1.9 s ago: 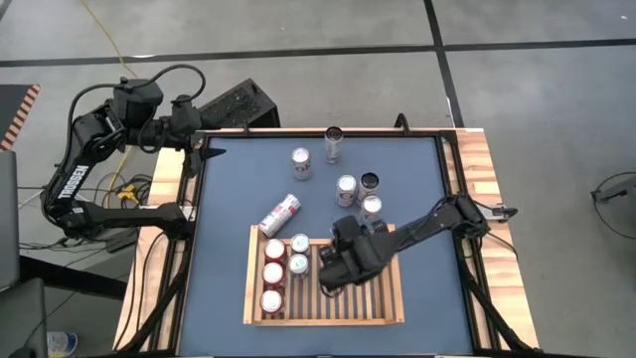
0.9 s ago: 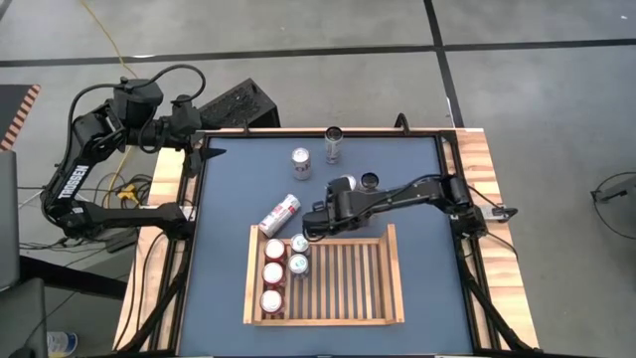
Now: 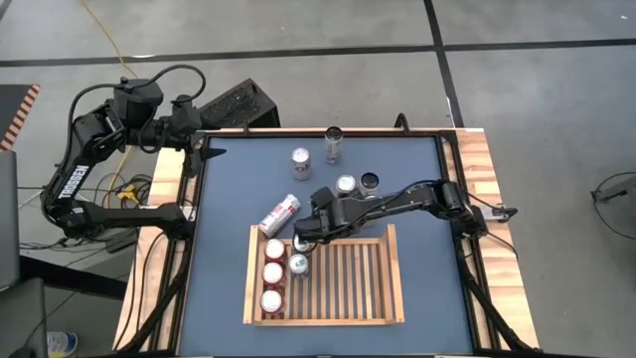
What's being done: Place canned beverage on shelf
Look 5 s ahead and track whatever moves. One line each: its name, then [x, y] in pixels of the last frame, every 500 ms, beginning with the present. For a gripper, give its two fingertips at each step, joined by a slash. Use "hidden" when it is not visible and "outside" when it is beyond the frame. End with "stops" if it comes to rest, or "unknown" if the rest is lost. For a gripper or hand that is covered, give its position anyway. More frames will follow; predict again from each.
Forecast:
robot's right gripper: [325, 206]/[339, 197] [322, 201]/[335, 189] [335, 219]/[330, 200] [337, 217]/[326, 202] [338, 216]/[327, 202] [329, 209]/[319, 195] [345, 195]/[340, 176] [405, 169]/[414, 153] [358, 176]/[362, 158] [330, 197]/[332, 178] [331, 217]/[328, 194]

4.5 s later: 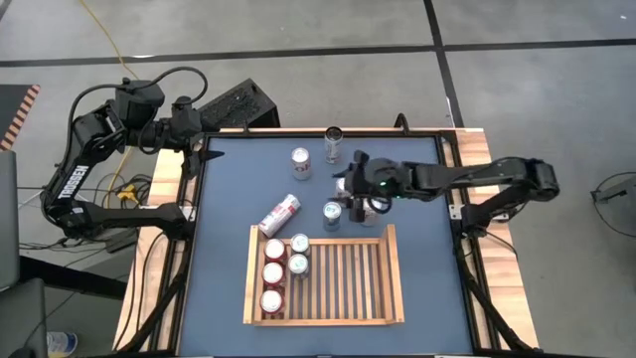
robot's right gripper: [330, 197]/[332, 178] [331, 217]/[328, 194] [338, 218]/[328, 198] [339, 223]/[327, 204] [339, 220]/[326, 203] [340, 219]/[328, 204] [337, 215]/[331, 206] [346, 205]/[349, 193] [349, 236]/[355, 225] [351, 270]/[358, 259] [341, 284]/[346, 272]

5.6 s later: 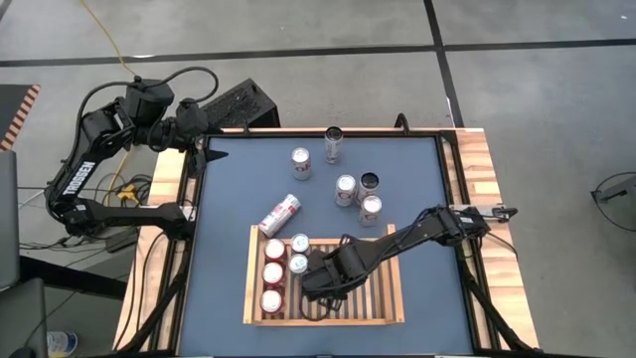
robot's right gripper: [335, 280]/[340, 268] [335, 286]/[339, 273] [328, 291]/[333, 273] [321, 288]/[326, 270] [320, 291]/[325, 273] [319, 293]/[323, 274] [318, 291]/[321, 272] [316, 292]/[319, 273] [320, 288]/[325, 267] [341, 284]/[348, 268] [346, 279]/[350, 272]

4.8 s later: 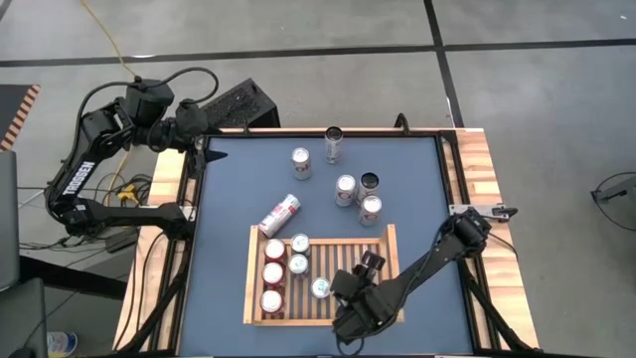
small silver beverage can: [320, 289] [320, 289] [318, 289] [312, 290] [308, 290] [307, 290] stops
robot's right gripper: [347, 279]/[352, 268] [340, 278]/[342, 273] [330, 276]/[332, 272] [324, 279]/[326, 274] [323, 279]/[325, 274] [324, 285]/[325, 283] [317, 280]/[317, 280] [326, 280]/[327, 280] [318, 286]/[318, 286] [315, 286]/[315, 286] [324, 290]/[324, 290]

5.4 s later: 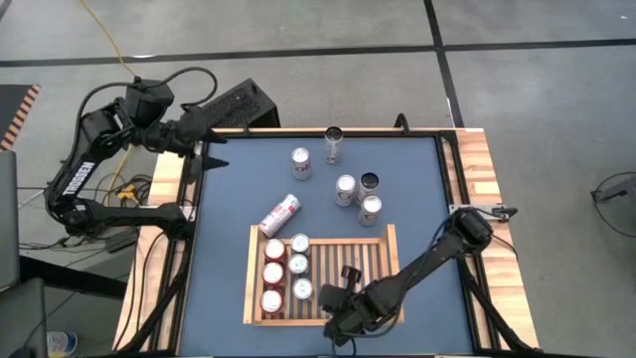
robot's left gripper: [226, 143]/[228, 162] [226, 143]/[228, 161] [226, 143]/[228, 161] [238, 182]/[230, 204] [266, 263]/[253, 285] [285, 289]/[273, 311] [300, 280]/[290, 303] [311, 279]/[300, 299] [312, 280]/[301, 299] [310, 280]/[300, 296] [306, 279]/[298, 296]
robot's right gripper: [325, 298]/[326, 298] [315, 298]/[316, 297] [314, 296]/[314, 295] [329, 291]/[329, 291] [347, 281]/[348, 279] [346, 284]/[349, 277] stops

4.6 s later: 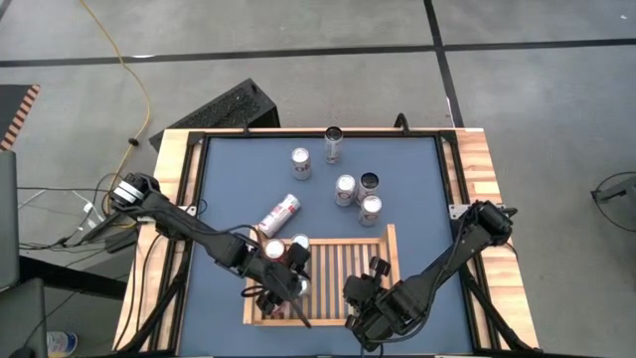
robot's left gripper: [308, 279]/[299, 295] [305, 279]/[297, 295] [306, 280]/[299, 297] [306, 279]/[299, 297] [306, 279]/[299, 296] [304, 278]/[298, 295] [306, 281]/[297, 302] [309, 278]/[299, 302] [306, 275]/[296, 298] [295, 275]/[284, 300] [261, 261]/[250, 290]
robot's right gripper: [348, 289]/[351, 282] [348, 289]/[351, 282] [348, 289]/[351, 281] [348, 289]/[351, 282] [347, 289]/[351, 282] [348, 290]/[351, 282] [348, 290]/[351, 283] [348, 291]/[351, 284] [348, 292]/[351, 285] [343, 284]/[346, 277] [333, 233]/[336, 225]

